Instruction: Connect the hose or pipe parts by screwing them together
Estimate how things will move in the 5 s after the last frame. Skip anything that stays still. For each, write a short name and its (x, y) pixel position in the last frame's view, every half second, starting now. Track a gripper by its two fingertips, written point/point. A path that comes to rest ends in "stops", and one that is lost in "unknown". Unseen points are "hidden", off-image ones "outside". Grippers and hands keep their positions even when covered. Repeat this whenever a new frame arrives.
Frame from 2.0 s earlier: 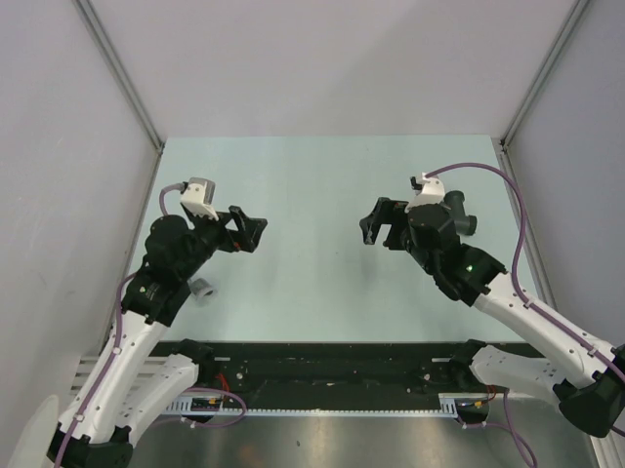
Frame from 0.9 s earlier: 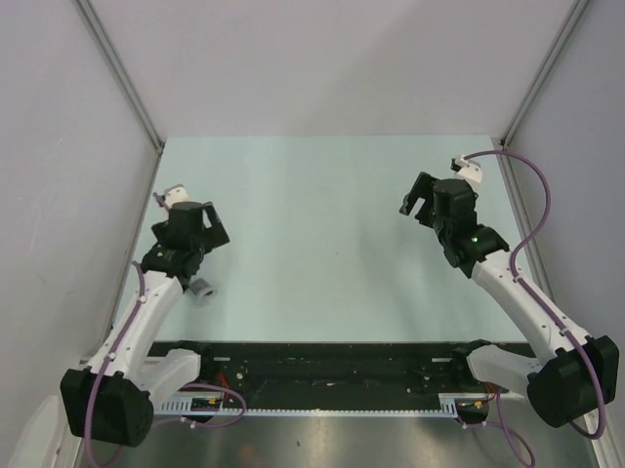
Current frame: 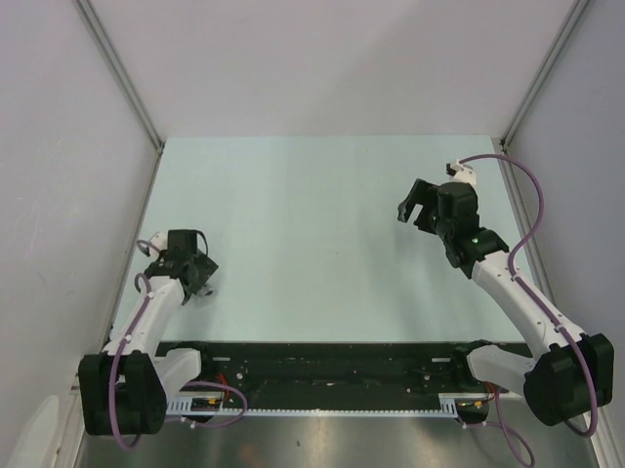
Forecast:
clear elbow pipe with dark collar: (197, 285) (224, 274) (258, 267) (264, 254) (270, 240) (270, 239) (270, 239) (270, 238) (272, 232) (310, 199) (305, 207)
robot's left gripper: (189, 292)/(207, 271) (221, 279)/(233, 267) (251, 278)/(272, 260) (220, 249)/(246, 234) (215, 256)/(241, 240) (216, 256)/(243, 241) (218, 257)/(244, 243) (222, 260)/(248, 246) (230, 256)/(254, 244) (246, 236)/(261, 226) (272, 233)/(280, 231)
robot's right gripper: (402, 205)/(431, 215) (391, 209)/(419, 217) (340, 238)/(366, 239) (284, 264)/(300, 271) (267, 257)/(280, 263) (274, 252)/(289, 256) (281, 250)/(297, 252) (282, 241)/(296, 241) (284, 233)/(284, 233) (329, 190)/(329, 190) (327, 204)/(327, 204)

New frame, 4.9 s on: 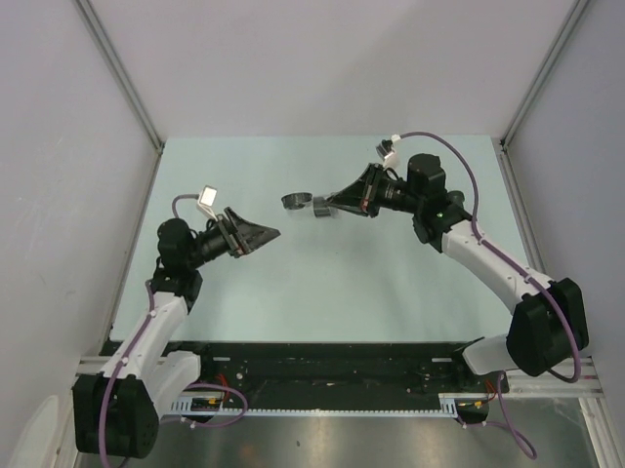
clear elbow pipe with dark collar: (307, 205) (300, 217) (300, 223) (299, 224) (298, 224) (296, 223) (294, 222) (279, 234) (271, 238) stops
dark grey tee pipe fitting: (456, 215) (456, 215) (456, 215) (456, 215) (456, 215) (456, 215) (456, 215) (456, 215) (456, 215) (429, 217) (366, 252)
robot's left gripper: (268, 235)/(278, 232) (284, 224)/(287, 227) (289, 225)/(289, 227) (291, 230)/(292, 229) (292, 231)/(292, 229) (293, 231)/(293, 230) (289, 230)/(292, 230) (266, 230)/(277, 234) (258, 236)/(271, 240) stops
robot's right gripper: (328, 202)/(328, 202) (323, 214)/(323, 214) (325, 223)/(325, 223) (323, 222)/(323, 222) (320, 228)/(320, 228) (319, 231)/(319, 231) (363, 207)/(373, 210) (436, 183)/(460, 191) (452, 195)/(476, 200) (428, 203)/(440, 206) (365, 235)/(377, 241)

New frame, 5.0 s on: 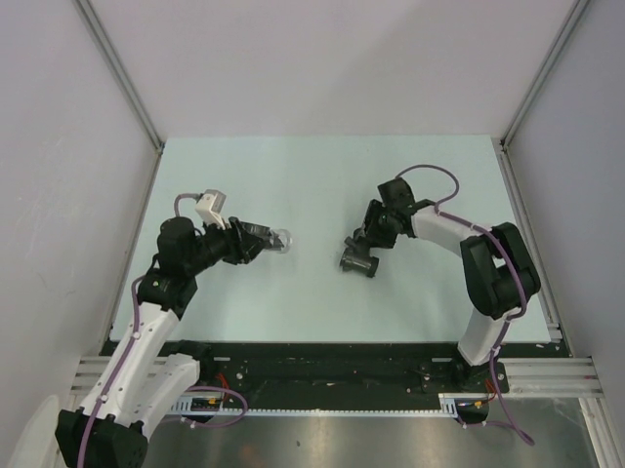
clear elbow pipe with dark collar: (267, 237) (265, 236) (264, 236) (264, 236) (263, 237) (256, 245) (252, 251) (255, 252) (258, 253) (261, 253) (268, 233)
dark grey tee pipe fitting: (359, 255) (355, 257) (355, 257) (355, 257) (352, 259) (333, 266) (320, 272) (319, 273) (318, 274) (317, 273) (316, 253)
robot's left gripper: (254, 236)/(267, 239) (252, 236)/(265, 238) (251, 235)/(264, 238) (250, 235)/(264, 238) (250, 235)/(264, 238) (237, 247)/(252, 245) (238, 252)/(253, 250) (242, 254)/(257, 252) (247, 254)/(261, 252) (250, 255)/(264, 253) (258, 242)/(270, 239)
robot's right gripper: (359, 237)/(373, 243) (351, 236)/(371, 230) (350, 264)/(359, 242) (340, 266)/(348, 244) (339, 267)/(346, 248) (310, 282)/(314, 263) (302, 283)/(307, 261) (301, 282)/(306, 257) (304, 287)/(307, 262) (301, 286)/(305, 264) (303, 259)/(308, 236)

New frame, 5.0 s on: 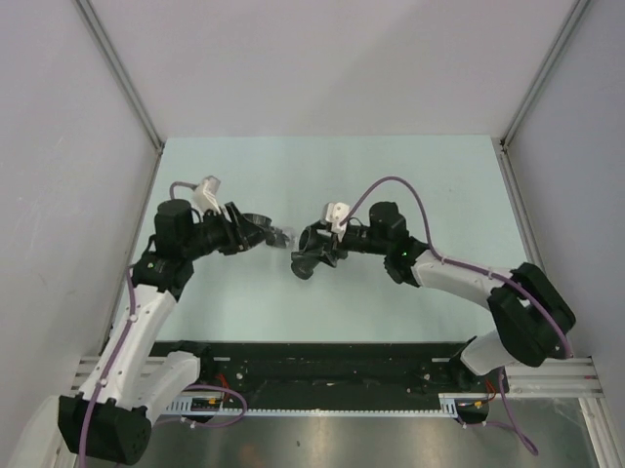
clear elbow pipe with dark collar: (269, 231) (271, 225) (274, 225) (276, 227) (281, 230) (283, 232) (285, 234) (286, 235) (287, 237) (288, 239) (291, 243)
dark grey tee pipe fitting: (315, 251) (315, 251) (315, 254) (320, 256) (323, 258) (323, 258) (322, 259) (323, 259) (323, 259) (323, 261) (325, 266)
robot's left gripper: (258, 234)/(269, 232) (261, 224)/(271, 223) (264, 226)/(273, 225) (265, 228)/(273, 227) (273, 232)/(281, 231) (274, 232)/(282, 230) (276, 235)/(284, 233) (278, 238)/(285, 236) (279, 239)/(286, 237) (280, 242)/(287, 239) (284, 247)/(291, 246)
robot's right gripper: (304, 252)/(310, 228) (311, 246)/(317, 220) (314, 239)/(322, 214) (322, 242)/(329, 218) (312, 262)/(319, 235) (310, 261)/(319, 234) (309, 263)/(317, 236) (309, 261)/(318, 234) (310, 263)/(317, 236) (309, 265)/(317, 238) (314, 270)/(320, 244)

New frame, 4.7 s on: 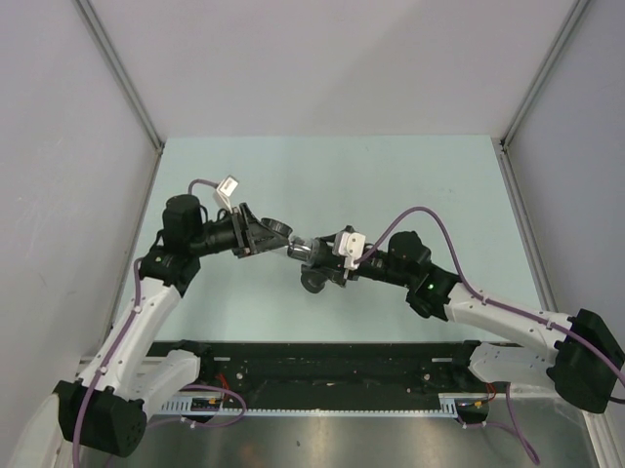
clear elbow pipe with dark collar: (289, 241) (293, 245) (297, 250) (305, 263) (294, 256) (267, 232) (259, 242) stops
dark grey tee pipe fitting: (324, 263) (326, 270) (328, 276) (345, 293) (402, 307) (450, 310) stops
robot's left gripper: (282, 244)/(289, 242) (287, 246)/(293, 248) (291, 247)/(296, 257) (304, 258)/(304, 276) (290, 240)/(297, 254) (256, 224)/(269, 227) (249, 235)/(263, 238) stops
robot's right gripper: (311, 267)/(318, 241) (316, 270)/(321, 245) (319, 275)/(322, 250) (323, 293)/(320, 269) (321, 263)/(321, 263) (370, 211)/(388, 211) (459, 261)/(477, 282) (467, 277)/(487, 303) (415, 259)/(436, 281) (425, 251)/(444, 278) (440, 280)/(459, 305)

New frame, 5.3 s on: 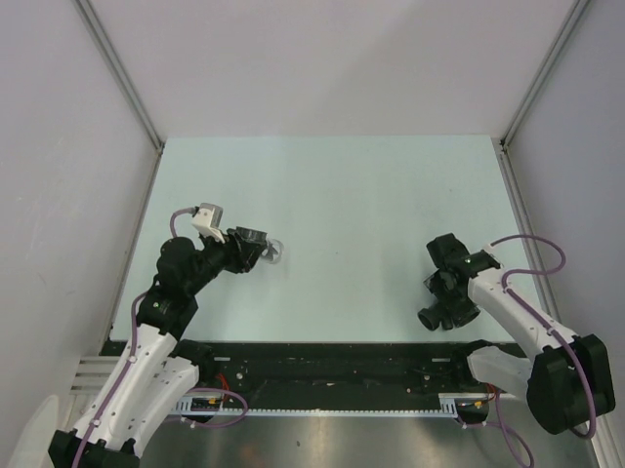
dark grey tee pipe fitting: (449, 308) (406, 289) (358, 271) (345, 271) (374, 254) (383, 249) (368, 255) (347, 267) (334, 279) stops
robot's left gripper: (250, 239)/(264, 243) (251, 240)/(265, 243) (248, 239)/(263, 242) (237, 241)/(252, 242) (235, 243)/(251, 243) (236, 244)/(252, 244) (237, 244)/(252, 244) (239, 246)/(254, 246) (241, 247)/(255, 247) (244, 248)/(258, 248) (246, 249)/(260, 249)
robot's right gripper: (434, 291)/(451, 311) (382, 259)/(393, 263) (344, 272)/(360, 259) (317, 288)/(321, 286) (394, 260)/(405, 261) (369, 239)/(394, 234) (358, 241)/(375, 231) (324, 267)/(333, 256) (306, 276)/(318, 250) (318, 280)/(329, 252) (315, 289)/(325, 262)

